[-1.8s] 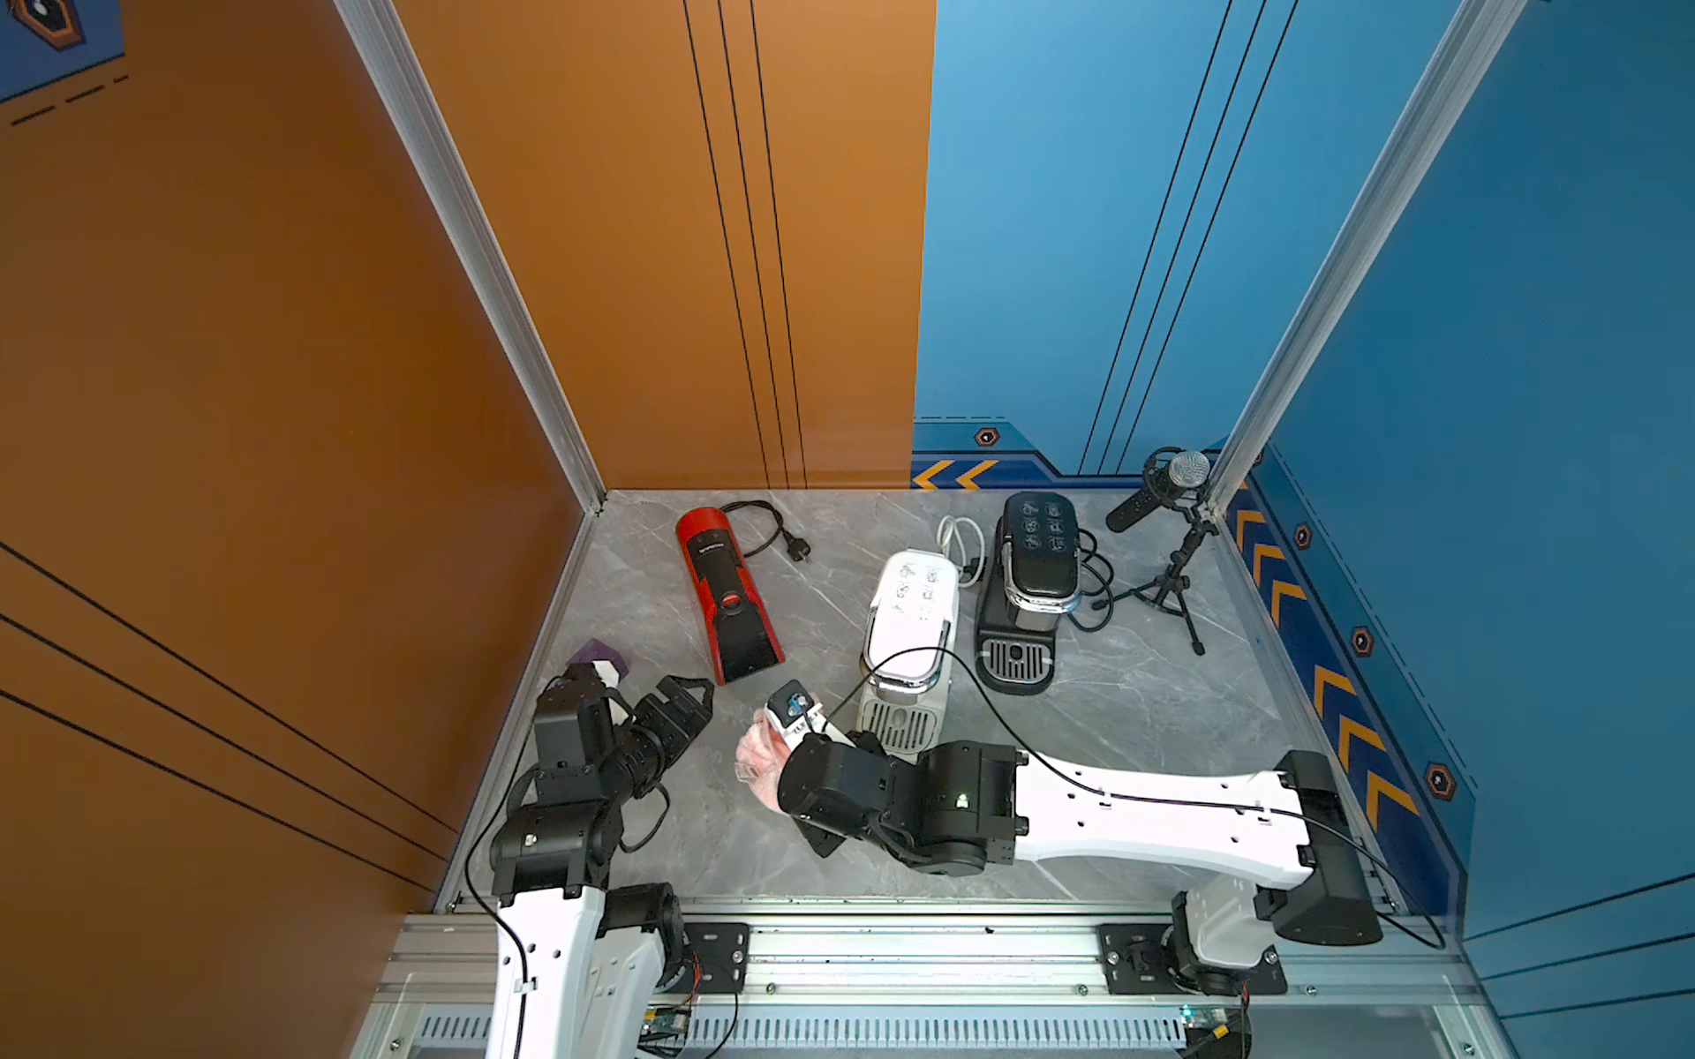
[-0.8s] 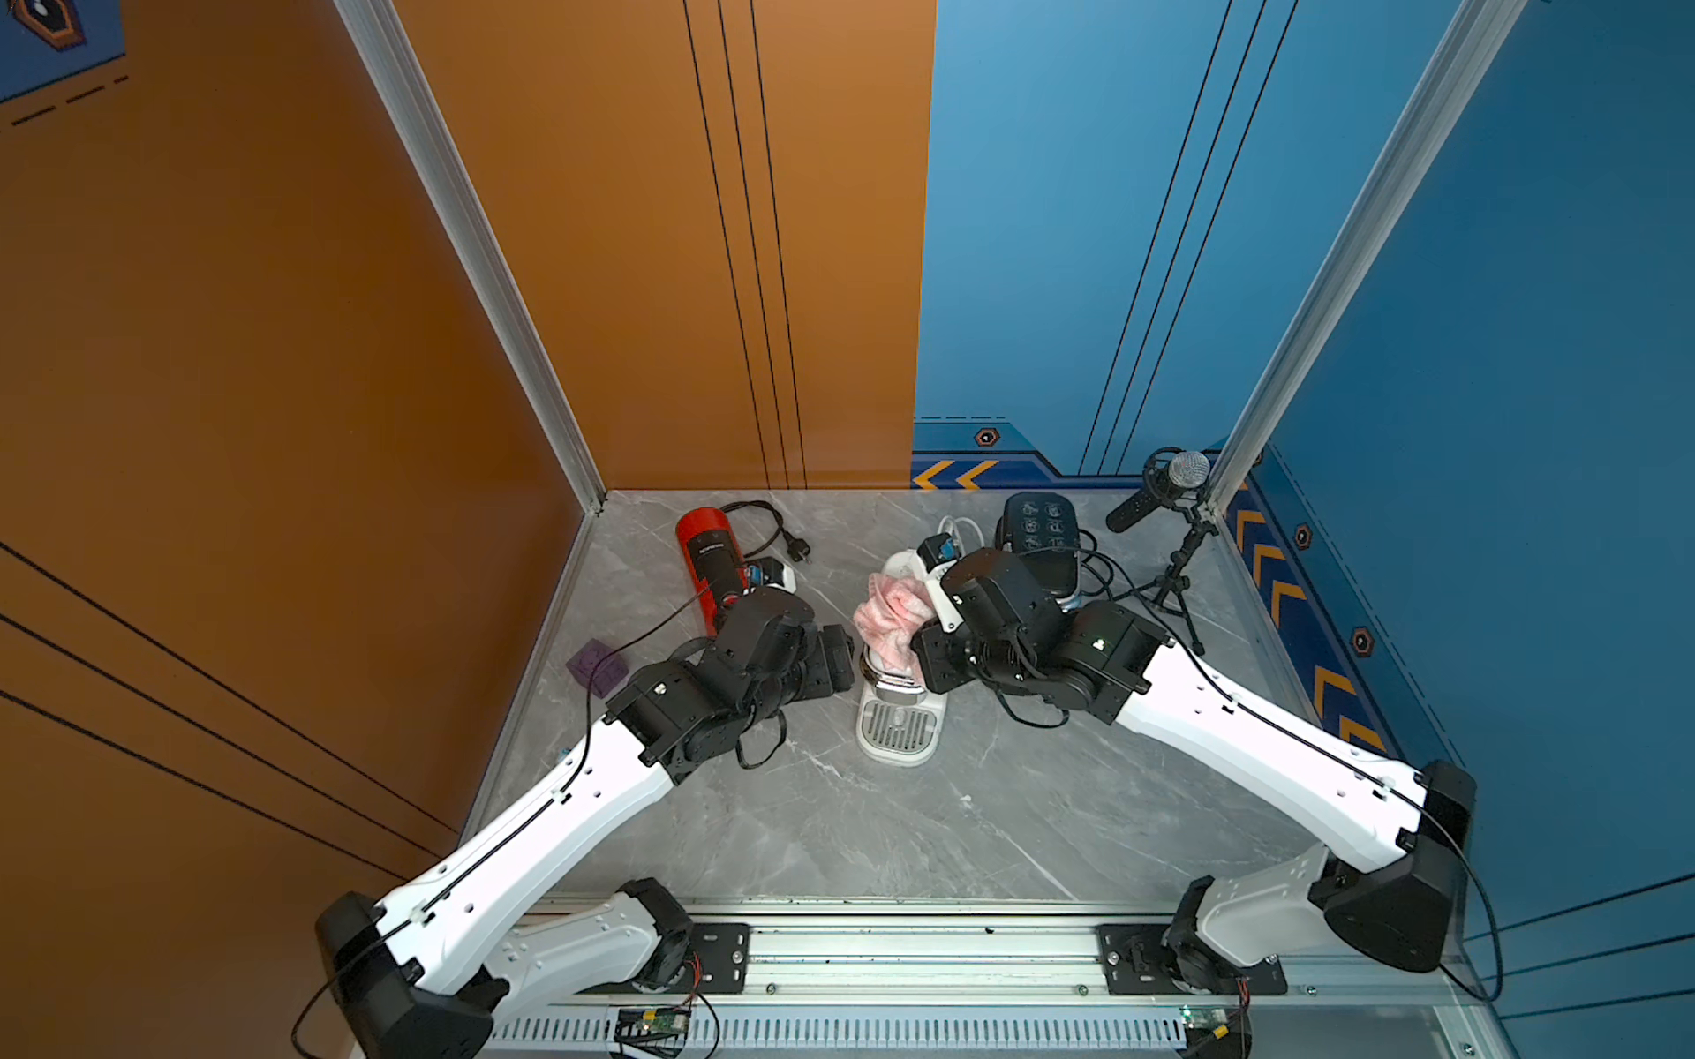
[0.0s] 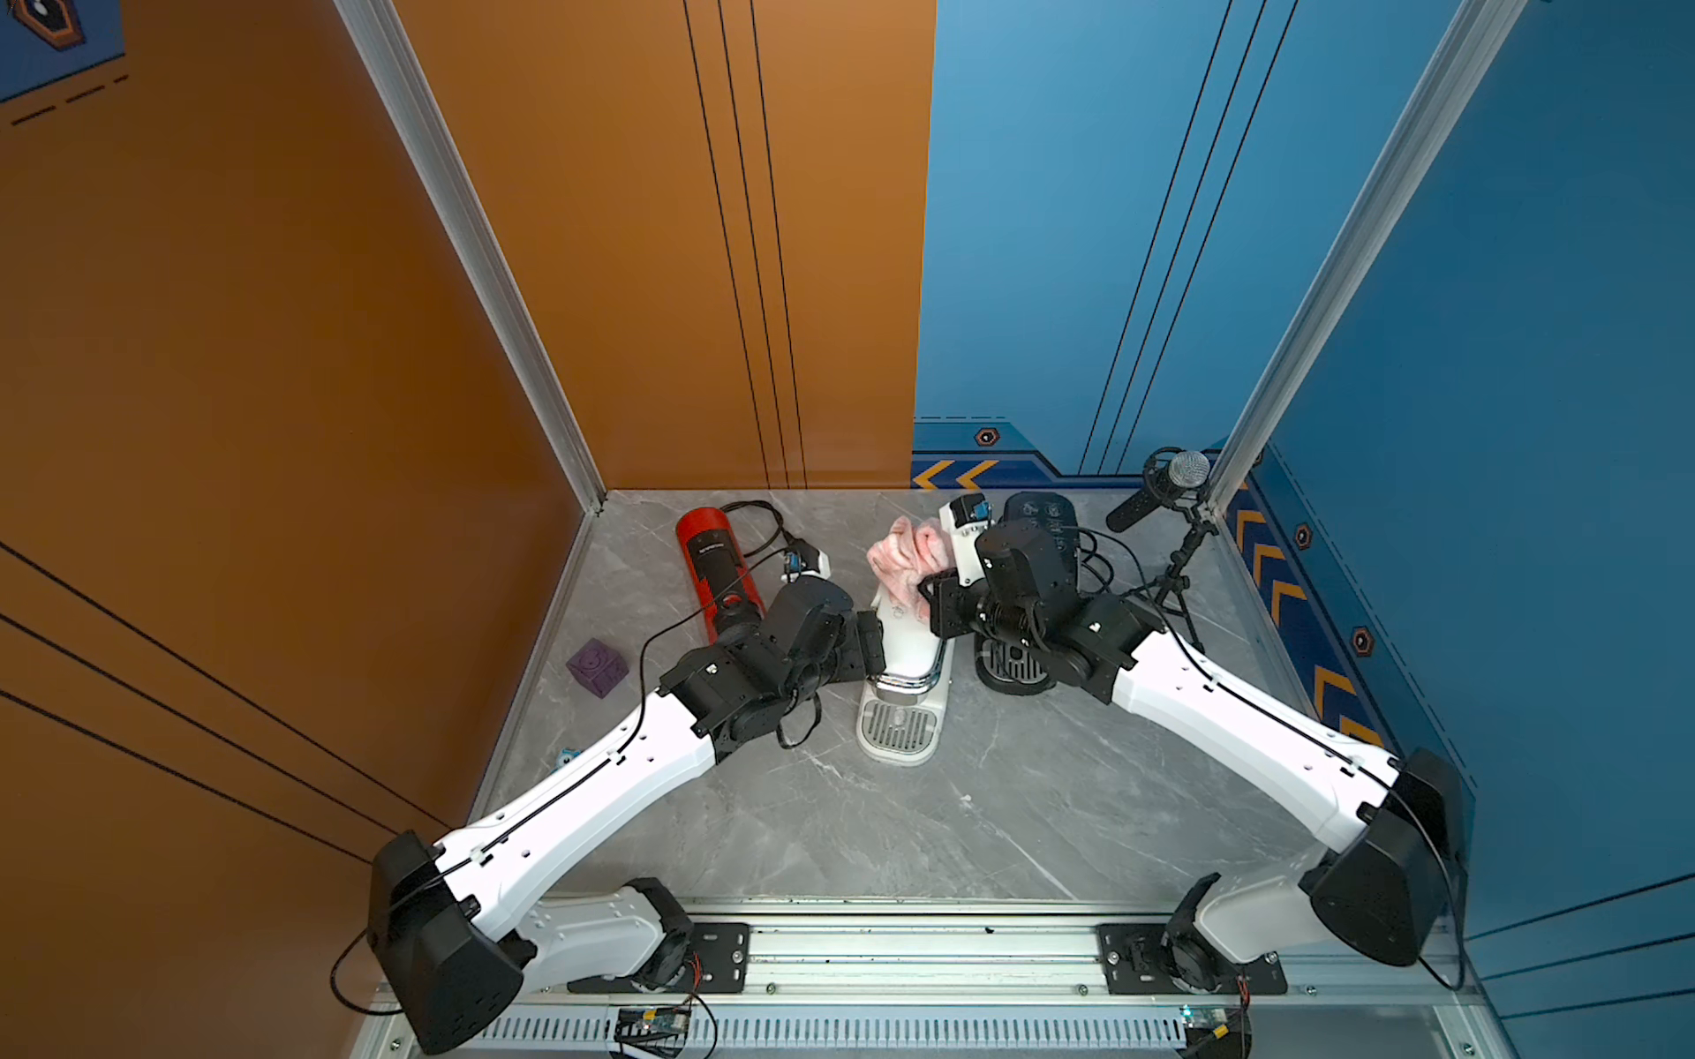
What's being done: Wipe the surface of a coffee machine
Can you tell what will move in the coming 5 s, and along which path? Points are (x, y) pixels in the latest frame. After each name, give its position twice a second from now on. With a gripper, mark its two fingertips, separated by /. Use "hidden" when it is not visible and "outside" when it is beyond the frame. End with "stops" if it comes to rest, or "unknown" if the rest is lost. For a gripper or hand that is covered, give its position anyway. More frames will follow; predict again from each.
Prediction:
pink cloth: (908, 564) (906, 577) (922, 559) (910, 559) (916, 583) (948, 643) (977, 699) (968, 712) (956, 711) (993, 735) (1030, 760)
robot's left gripper: (821, 634)/(882, 627) (821, 637)/(882, 630) (815, 638)/(876, 630) (789, 653)/(858, 642) (793, 667)/(859, 660) (793, 658)/(860, 652) (811, 634)/(878, 627) stops
robot's right gripper: (921, 589)/(926, 588) (922, 602)/(927, 601) (933, 587)/(938, 586) (923, 624)/(928, 623) (923, 580)/(929, 579) (998, 641)/(1003, 641) (973, 697)/(977, 698) (959, 713)/(963, 714) (942, 714)/(946, 715) (1020, 741)/(1025, 742) (1008, 753)/(1052, 755)

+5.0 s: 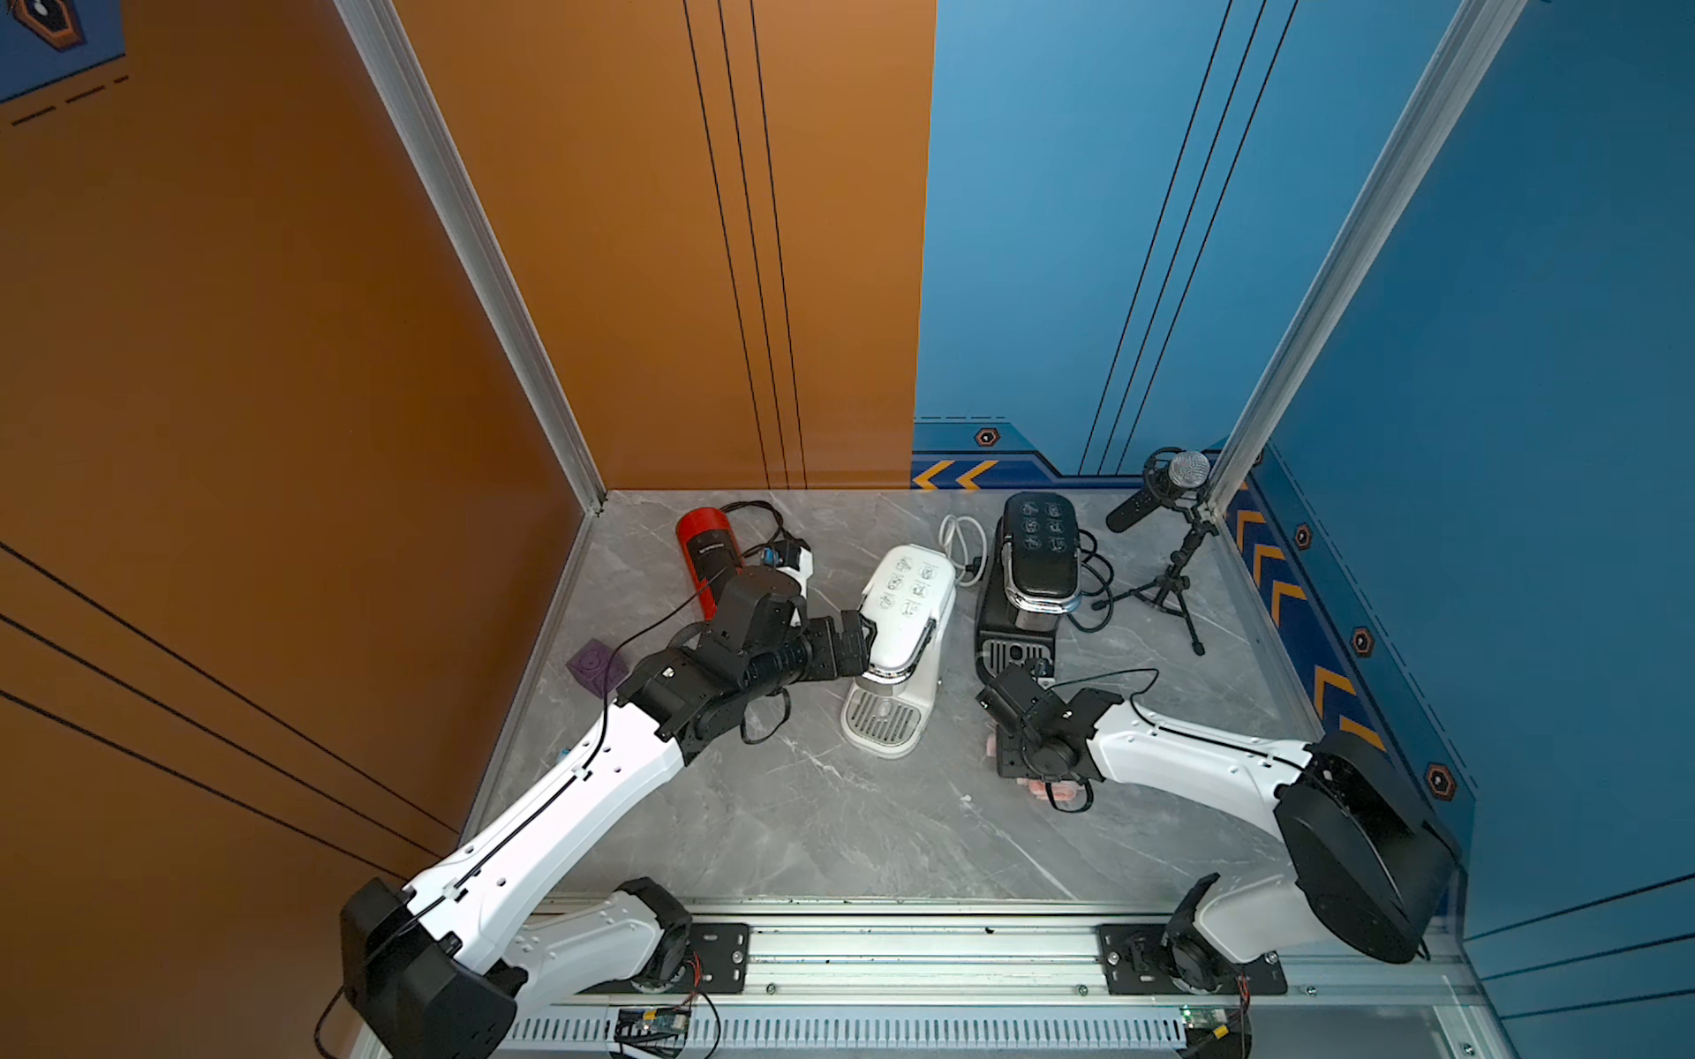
pink cloth: (1030, 760) (1037, 757) (1038, 751) hidden (983, 670) (967, 661) (940, 646) (931, 658) (949, 611) (924, 670) (941, 634)
robot's left gripper: (808, 633)/(875, 628) (805, 636)/(872, 631) (800, 645)/(866, 640) (784, 644)/(850, 638) (790, 640)/(855, 633) (812, 626)/(873, 621) (820, 622)/(882, 618) (836, 629)/(897, 626) stops
robot's right gripper: (1008, 753)/(1052, 755) (1034, 752)/(1054, 753) (1020, 745)/(1059, 748) (1041, 746)/(1047, 746) (1000, 726)/(1008, 726) (965, 634)/(971, 634) (931, 639)/(936, 639) (911, 683)/(916, 683) (949, 615)/(954, 616) (905, 693)/(910, 692) (951, 647)/(956, 648)

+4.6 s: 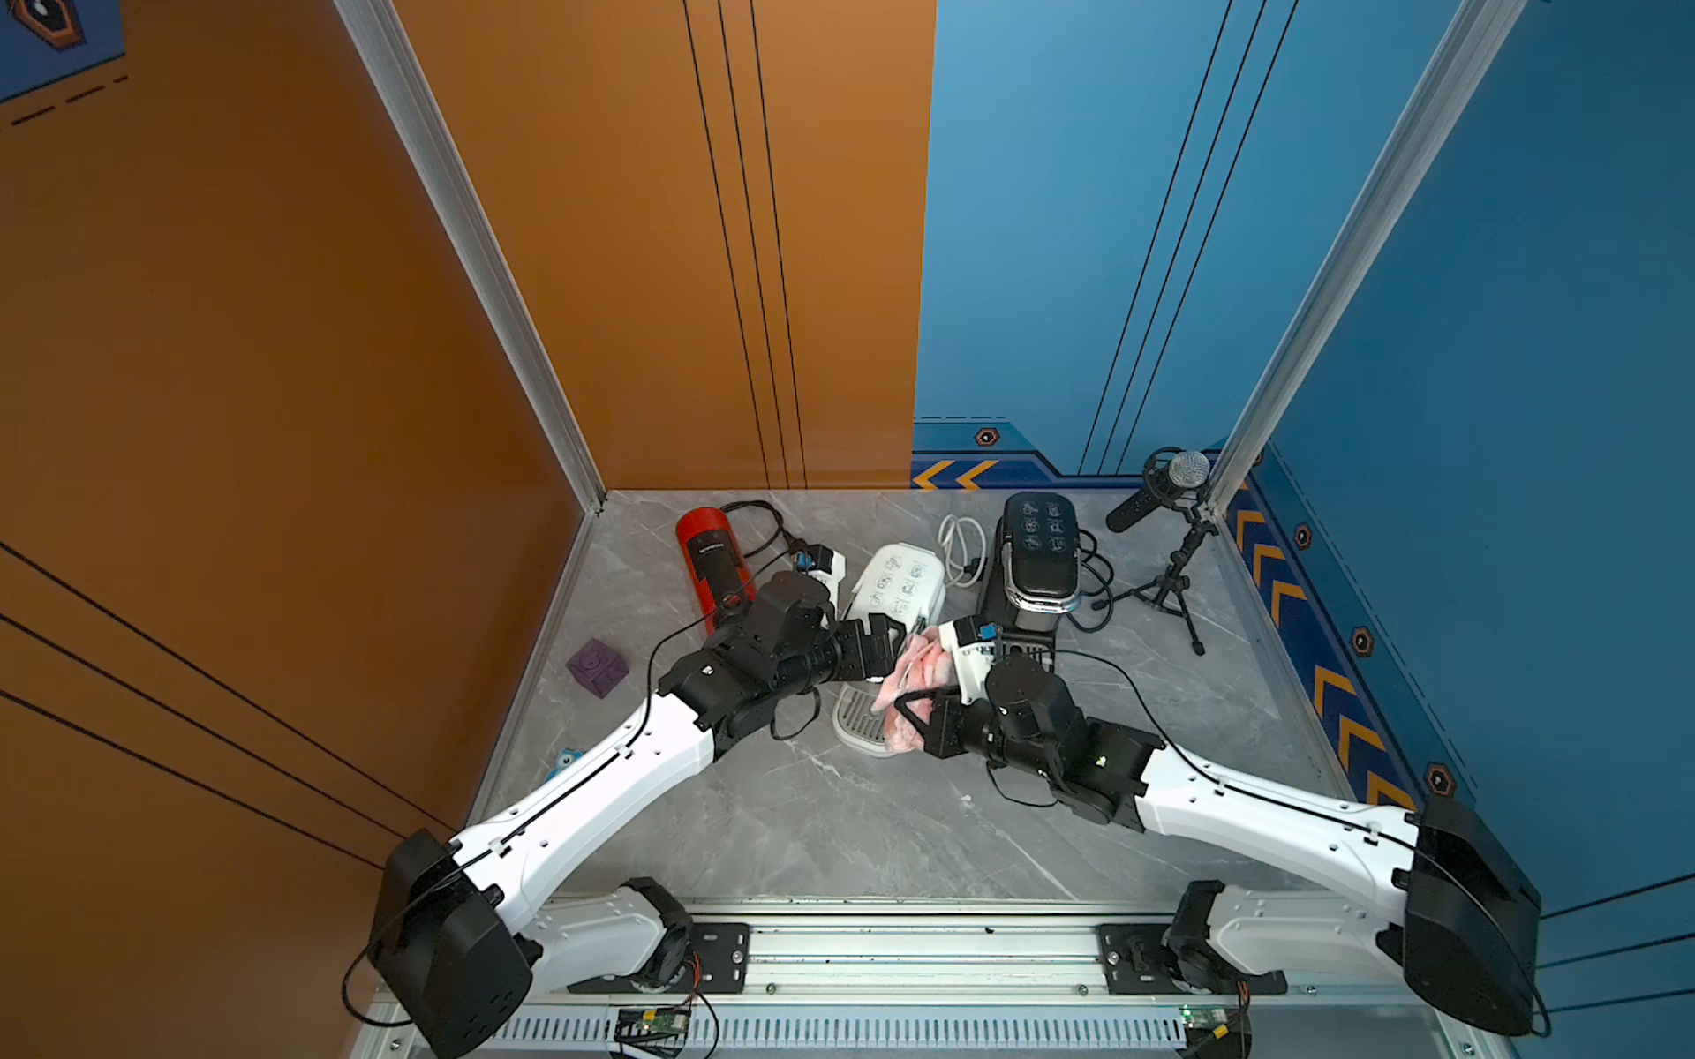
pink cloth: (916, 688) (947, 620) (957, 620) (948, 661) (937, 676) (939, 635) (940, 649) (929, 663) (936, 597) (935, 622) (919, 683)
robot's right gripper: (898, 700)/(903, 699) (962, 628)/(967, 628) (942, 630)/(947, 631) (933, 672)/(939, 672) (926, 692)/(931, 692) (935, 624)/(941, 624) (923, 663)/(929, 663) (914, 688)/(920, 687) (924, 603)/(930, 603) (923, 633)/(928, 633) (909, 696)/(915, 695)

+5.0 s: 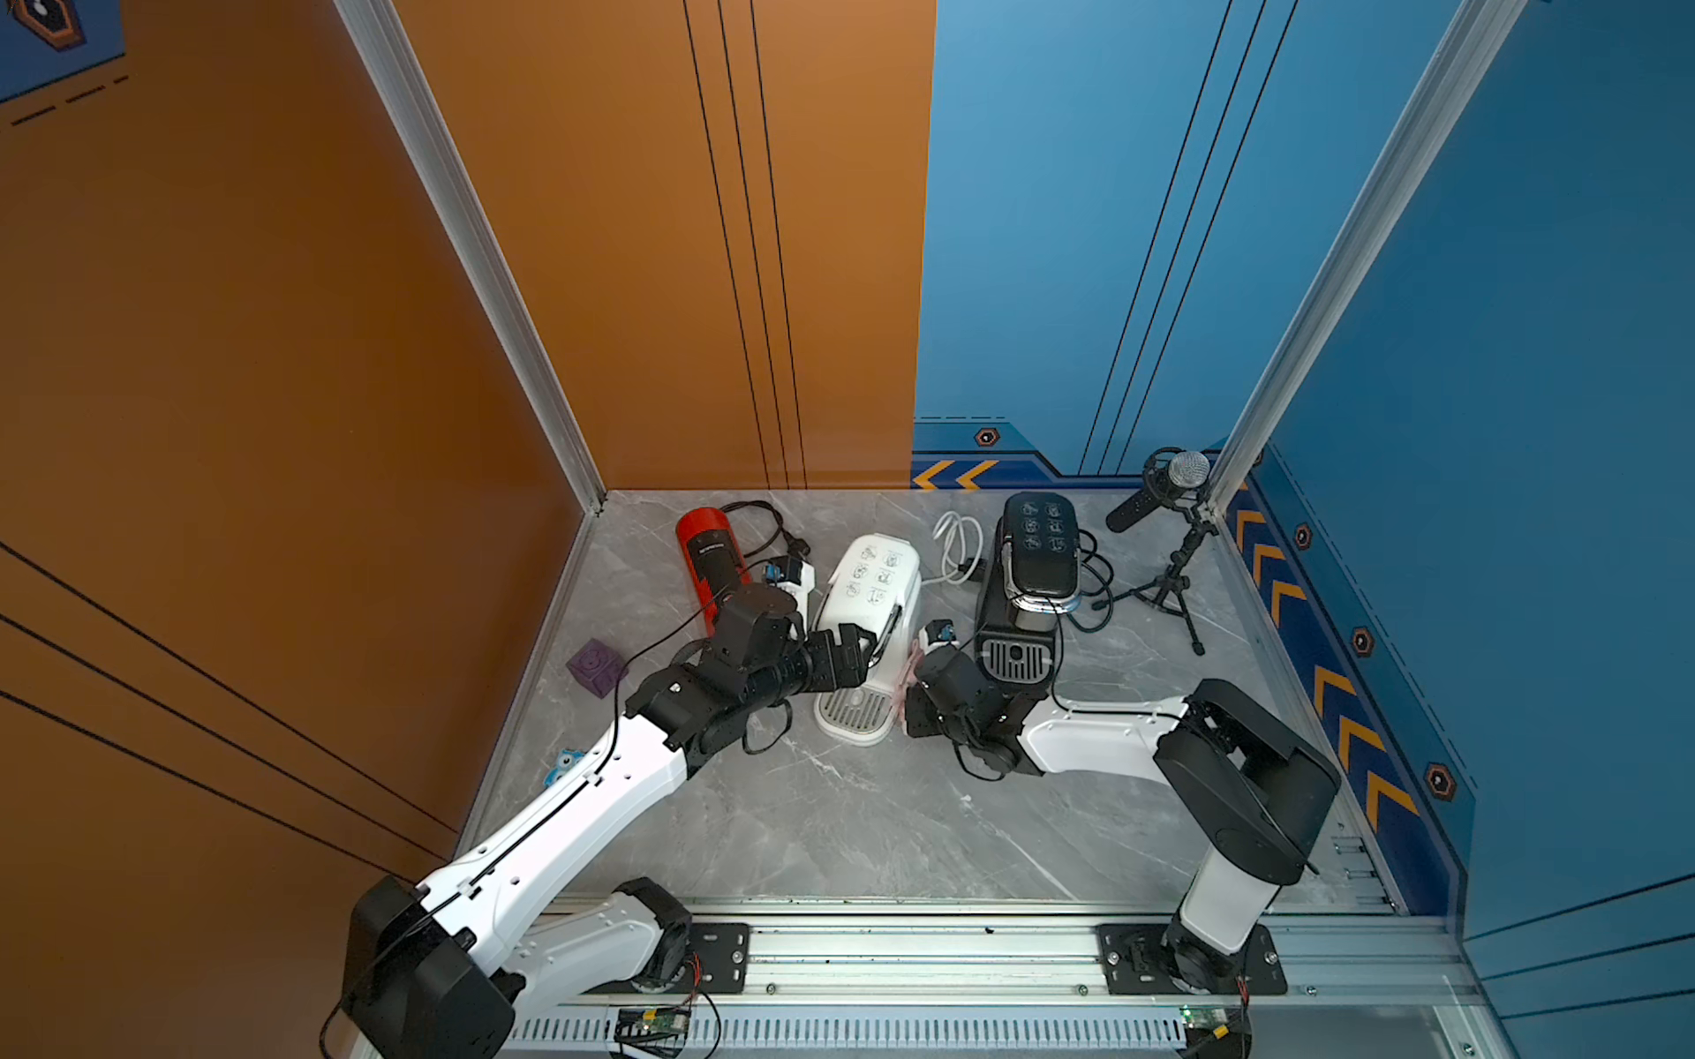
pink cloth: (919, 683) (939, 653) (960, 623) (965, 615) (966, 613) (968, 612) (973, 615) (987, 614) (1001, 614) (1022, 614) (1033, 617)
white coffee machine: (869, 638) (869, 638) (869, 638) (869, 638) (869, 638) (869, 638) (869, 638) (871, 640) (893, 648) (913, 652) (924, 654)
robot's left gripper: (814, 644)/(873, 640) (813, 646)/(872, 642) (810, 667)/(869, 662) (839, 683)/(898, 685) (860, 688)/(920, 697) (857, 686)/(915, 700) (776, 630)/(844, 631) (825, 636)/(884, 635) (872, 668)/(932, 673) (896, 671)/(957, 680) (907, 667)/(967, 678)
robot's right gripper: (909, 696)/(915, 695) (907, 658)/(912, 658) (957, 642)/(964, 641) (966, 644)/(972, 644) (963, 637)/(970, 637) (966, 637)/(972, 637) (970, 640)/(976, 639) (983, 636)/(989, 636) (996, 638)/(1003, 638) (1023, 631)/(1028, 631) (1025, 636)/(1030, 636)

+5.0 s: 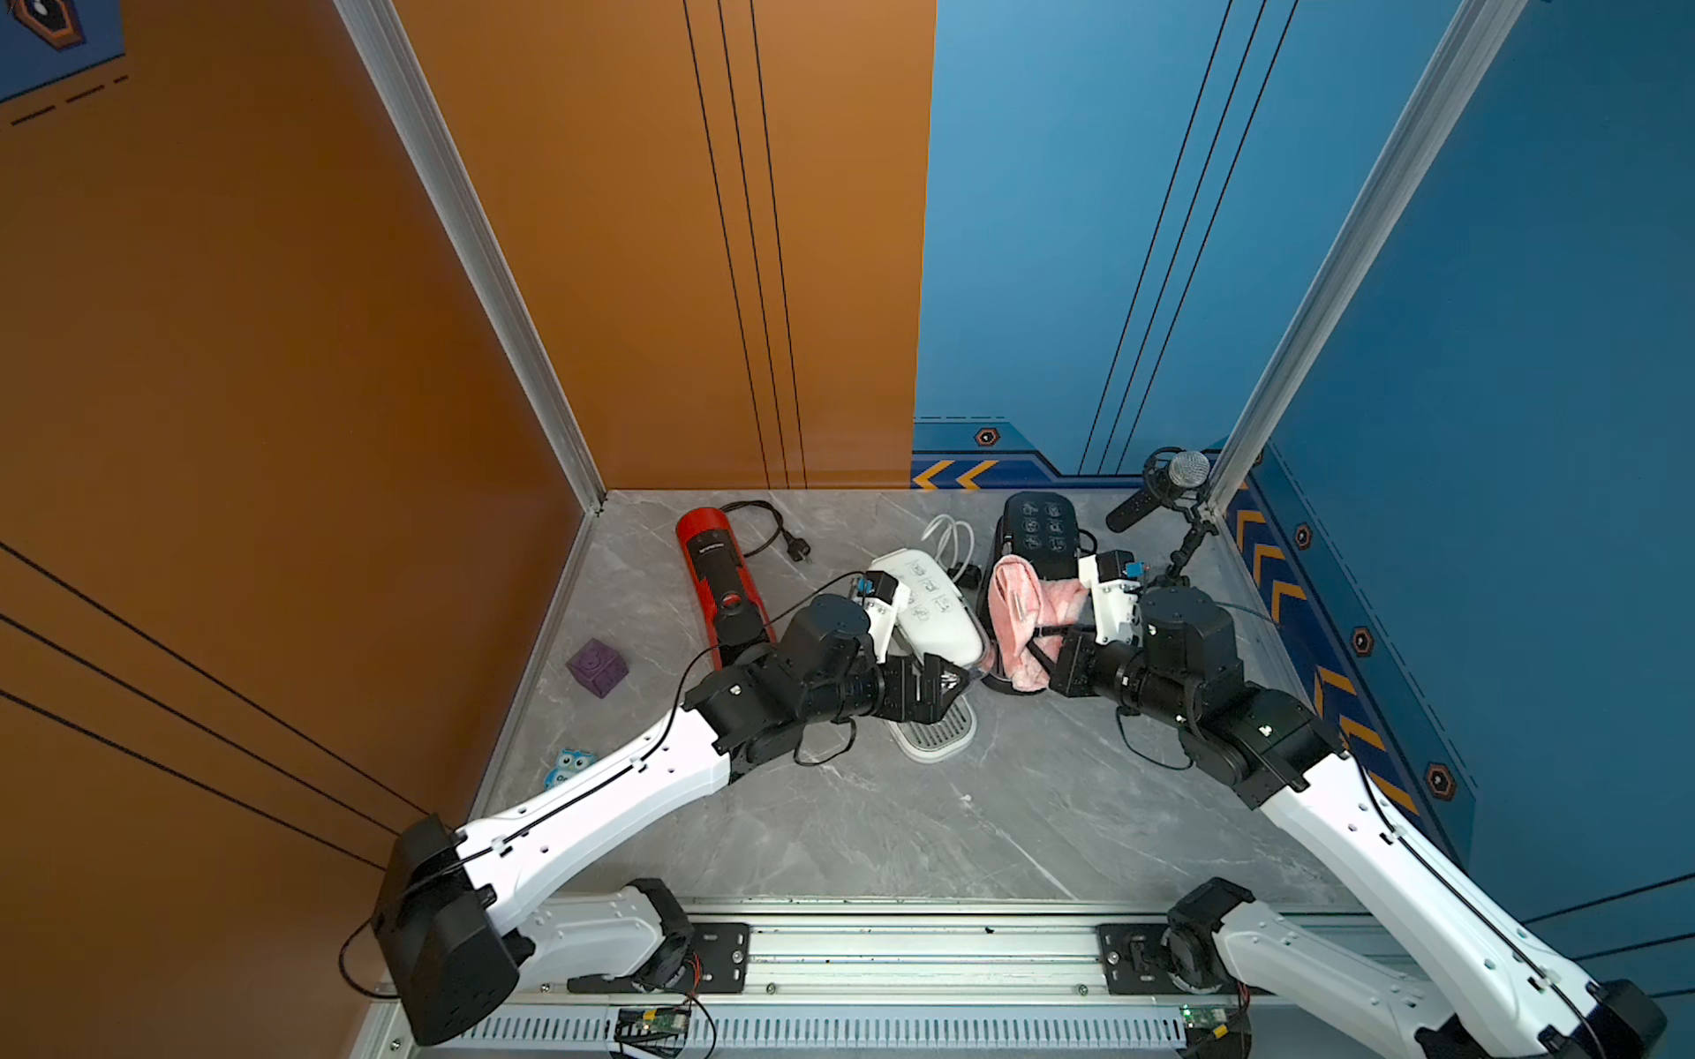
pink cloth: (1033, 617) (1004, 590) (930, 577) (902, 578) (874, 580) (879, 551) (891, 524) (898, 537) (885, 551) (853, 614) (873, 585)
robot's left gripper: (907, 667)/(968, 678) (873, 638)/(926, 646) (885, 590)/(916, 584) (886, 574)/(895, 571) (875, 567)/(878, 567) (849, 501)/(853, 500) (875, 505)/(879, 505) (886, 531)/(890, 531) (870, 542)/(874, 542) (867, 596)/(871, 596) (865, 609)/(870, 609)
robot's right gripper: (1025, 636)/(1030, 636) (1000, 611)/(1002, 612) (929, 600)/(930, 600) (900, 609)/(900, 609) (892, 595)/(896, 596) (956, 632)/(994, 631) (962, 651)/(1006, 640) (957, 633)/(1002, 621) (928, 612)/(976, 597) (922, 610)/(970, 594) (913, 610)/(960, 596)

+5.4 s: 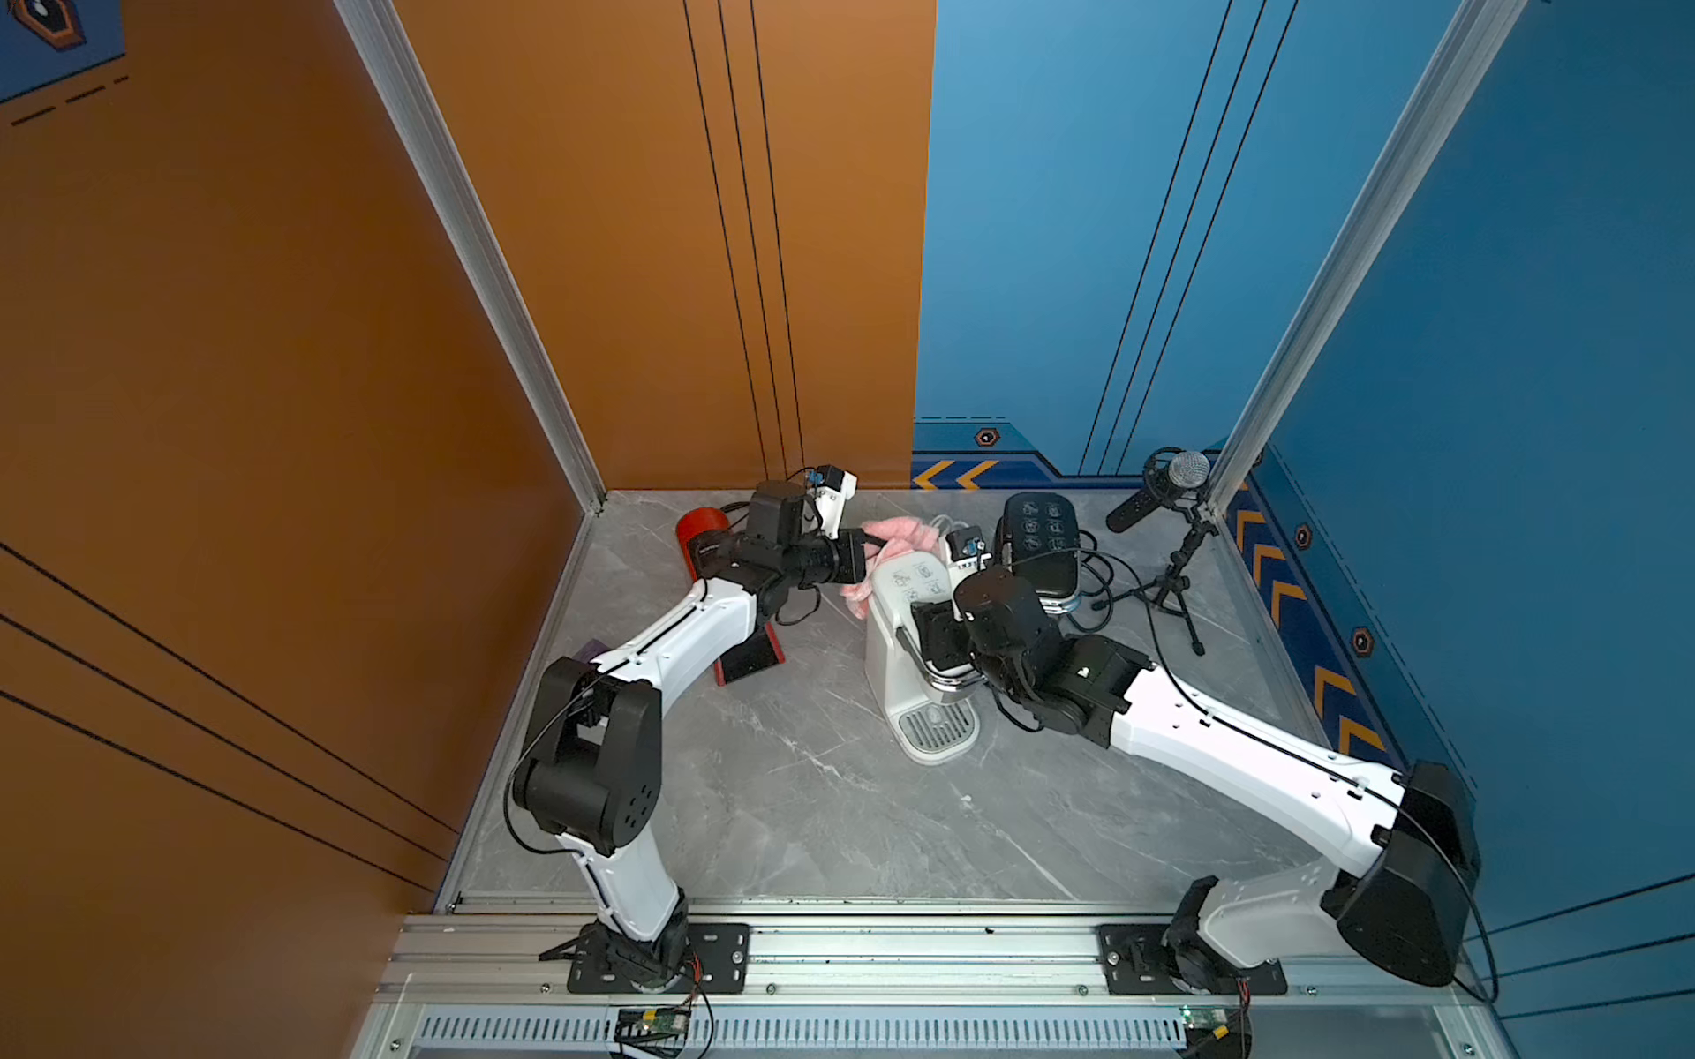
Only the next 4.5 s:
pink cloth: (890, 561) (874, 604) (860, 637) (891, 573) (891, 575) (857, 614) (844, 671) (842, 687) (854, 669) (861, 679)
white coffee machine: (922, 654) (926, 657) (930, 659) (932, 661) (942, 667) (951, 667) (955, 668) (946, 675) (935, 679) (927, 680)
robot's left gripper: (887, 547)/(890, 547) (896, 562)/(900, 562) (885, 612)/(889, 613) (894, 546)/(898, 547) (886, 564)/(891, 565) (817, 546)/(822, 547) (827, 664)/(833, 665) (832, 669)/(838, 670) (851, 646)/(857, 646) (859, 661)/(865, 660)
robot's right gripper: (915, 610)/(962, 598) (924, 612)/(970, 600) (923, 611)/(969, 599) (935, 625)/(981, 612) (957, 635)/(1003, 623) (1006, 638)/(1058, 630) (994, 651)/(1034, 647) (976, 668)/(1011, 666) (958, 683)/(992, 684) (945, 684)/(978, 683)

